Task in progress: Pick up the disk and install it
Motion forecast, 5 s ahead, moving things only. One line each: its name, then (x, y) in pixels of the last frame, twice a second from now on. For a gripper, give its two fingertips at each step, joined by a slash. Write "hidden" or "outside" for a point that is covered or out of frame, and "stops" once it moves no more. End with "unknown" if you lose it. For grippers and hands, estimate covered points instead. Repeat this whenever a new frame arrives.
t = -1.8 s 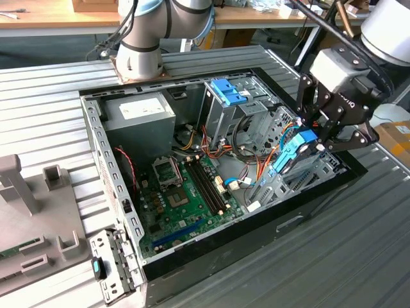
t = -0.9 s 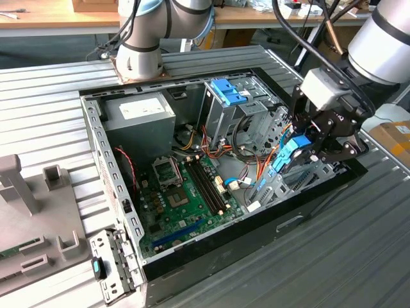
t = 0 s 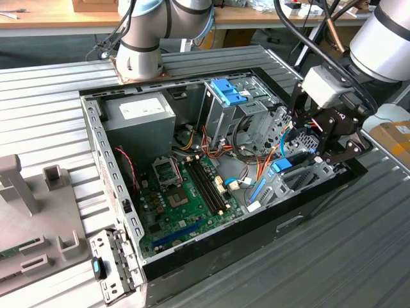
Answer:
gripper: (291, 140)/(309, 161) (292, 140)/(309, 161) (292, 140)/(309, 161) (293, 139)/(310, 160) (296, 136)/(314, 157) (302, 132)/(319, 152) (309, 128)/(326, 148) stops

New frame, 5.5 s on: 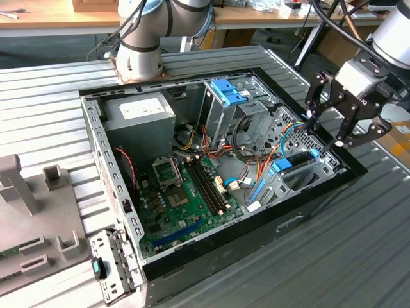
gripper: (308, 127)/(327, 145) (308, 125)/(327, 144) (312, 117)/(332, 136) (314, 115)/(333, 134) (315, 114)/(335, 132) (320, 111)/(340, 129) (322, 111)/(343, 127) (323, 113)/(344, 128) stops

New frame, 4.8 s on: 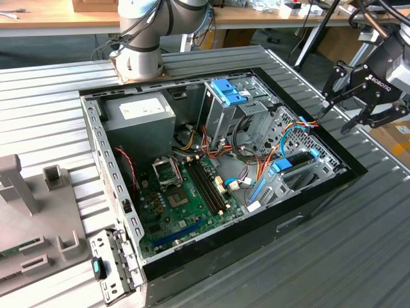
gripper: (321, 114)/(342, 127) (319, 117)/(340, 130) (317, 119)/(338, 130) (316, 121)/(337, 132) (317, 120)/(337, 131) (317, 121)/(337, 132) (317, 122)/(336, 132) (319, 123)/(333, 131) (317, 122)/(331, 129) stops

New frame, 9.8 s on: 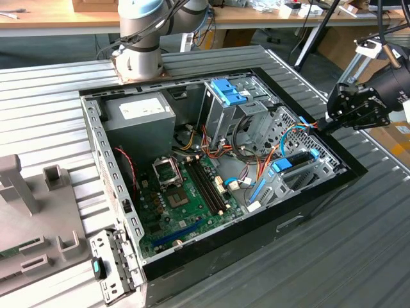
gripper: (319, 123)/(326, 126) (319, 123)/(325, 126) (319, 124)/(325, 127) (321, 125)/(323, 126) (321, 125)/(323, 126) (321, 124)/(323, 125) (327, 124)/(330, 125) (328, 123)/(331, 124) (328, 123)/(331, 124) (327, 122)/(333, 124) (331, 120)/(337, 121)

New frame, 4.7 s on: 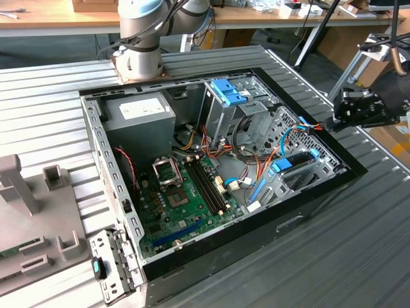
gripper: (329, 121)/(335, 123) (332, 119)/(338, 121) (336, 117)/(342, 118) (336, 117)/(342, 118) (341, 120)/(347, 120) (344, 120)/(351, 121) (350, 125)/(356, 125) (350, 126)/(357, 126) (347, 127)/(354, 127) (346, 125)/(354, 125) (341, 127)/(349, 127)

